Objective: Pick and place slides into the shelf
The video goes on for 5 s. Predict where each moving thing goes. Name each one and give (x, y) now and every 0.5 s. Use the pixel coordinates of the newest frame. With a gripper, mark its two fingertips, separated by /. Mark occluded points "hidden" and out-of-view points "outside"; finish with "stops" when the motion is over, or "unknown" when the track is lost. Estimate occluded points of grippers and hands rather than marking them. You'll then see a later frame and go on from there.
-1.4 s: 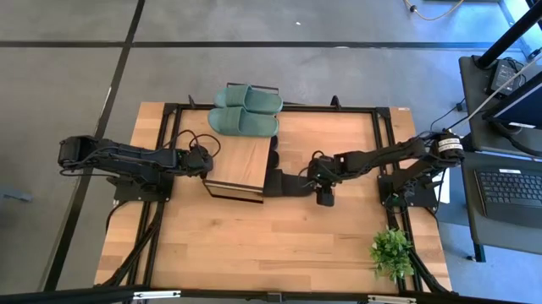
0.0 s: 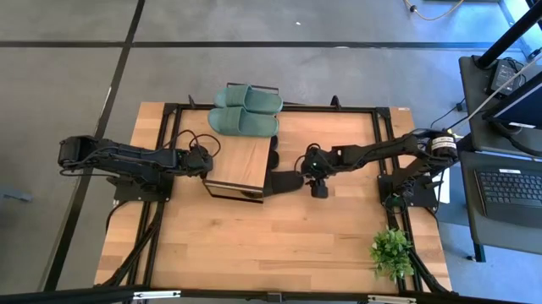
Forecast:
black slide sandal: (272, 183) (263, 184) (256, 186) (249, 188) (246, 189) stops
robot's left gripper: (206, 167)/(206, 167) (206, 167)/(206, 167) (206, 167)/(206, 167) (206, 167)/(206, 167) (206, 167)/(206, 167) (206, 168)/(206, 168) (194, 168)/(194, 168) (196, 151)/(196, 151) (199, 140)/(199, 140) (200, 141)/(200, 141) (204, 146)/(204, 146)
robot's right gripper: (306, 184)/(306, 174) (296, 188)/(295, 178) (285, 191)/(284, 181) (282, 195)/(280, 185) (277, 195)/(275, 185) (280, 196)/(278, 186) (292, 190)/(290, 180) (310, 173)/(310, 162) (328, 165)/(329, 154) (335, 167)/(337, 157) (338, 167)/(339, 156)

